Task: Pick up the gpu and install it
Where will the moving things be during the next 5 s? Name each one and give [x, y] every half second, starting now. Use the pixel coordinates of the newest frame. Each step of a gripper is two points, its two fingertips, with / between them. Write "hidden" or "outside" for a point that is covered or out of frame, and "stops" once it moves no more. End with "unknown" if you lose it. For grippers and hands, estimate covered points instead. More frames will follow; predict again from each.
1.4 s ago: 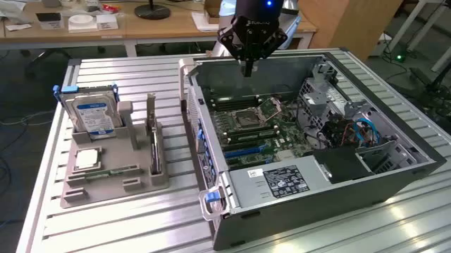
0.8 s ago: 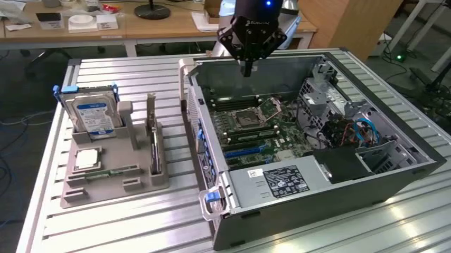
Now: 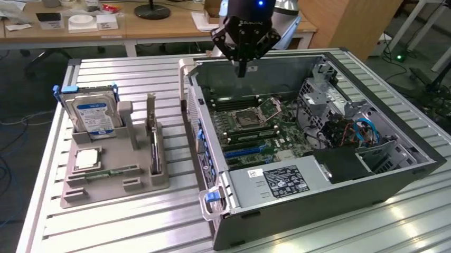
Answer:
gripper: [239, 75]/[239, 75] [232, 75]/[231, 75] [224, 76]/[224, 76] [217, 77]/[217, 77] [209, 78]/[209, 78] [201, 79]/[200, 79] [191, 80]/[191, 80] [180, 82]/[180, 82] [170, 83]/[169, 83] [158, 84]/[158, 84] [147, 86]/[147, 86]

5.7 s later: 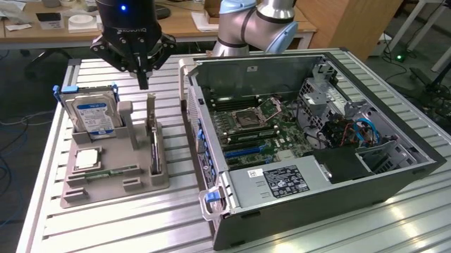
gripper: [144, 86]/[144, 86] [144, 87]/[144, 87] [145, 87]/[144, 87] [148, 87]/[140, 87] [153, 86]/[135, 87] [158, 85]/[130, 86] [158, 85]/[130, 87] [158, 88]/[130, 90] [159, 91]/[130, 93] [159, 93]/[130, 95] [161, 95]/[129, 98]

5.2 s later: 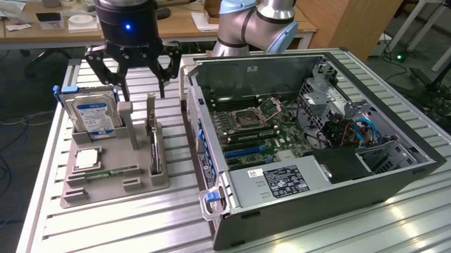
gripper: [161, 95]/[129, 98] [161, 97]/[130, 100] [162, 100]/[130, 103] [162, 104]/[131, 107] [163, 108]/[133, 111] [163, 110]/[134, 115] [163, 111]/[134, 115] [164, 112]/[134, 116] [163, 112]/[135, 117] [164, 114]/[136, 119] [164, 117]/[136, 122]

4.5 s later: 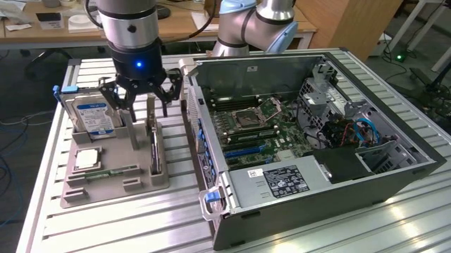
gripper: [164, 114]/[136, 119] [164, 117]/[136, 122] [165, 120]/[137, 125] [165, 123]/[138, 128] [166, 129]/[139, 134] [166, 132]/[139, 137] [167, 135]/[140, 140] [167, 138]/[141, 142] [167, 139]/[141, 144] [167, 141]/[141, 146] [167, 144]/[142, 148]

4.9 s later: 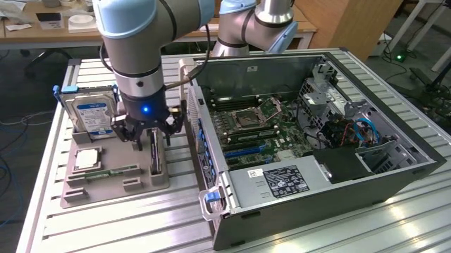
gripper: [167, 143]/[142, 148] [167, 145]/[142, 150] [168, 145]/[142, 150] [166, 146]/[144, 150] [163, 147]/[147, 150] [162, 148]/[148, 150] stops

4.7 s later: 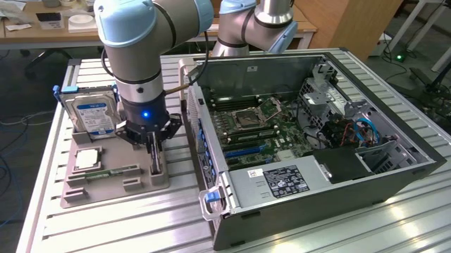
graphics card with metal bracket: [154, 142] [154, 142] [154, 142] [154, 142] [154, 141] [153, 139] [152, 135] [151, 129] [150, 123] [149, 117] [148, 112]
gripper: [160, 149]/[150, 150] [159, 149]/[151, 150] [159, 149]/[151, 150] [159, 149]/[151, 150] [159, 149]/[151, 150] [159, 146]/[150, 147] [158, 141]/[149, 142] [157, 137]/[148, 138] [156, 132]/[147, 133] [155, 126]/[146, 127] [154, 120]/[145, 121]

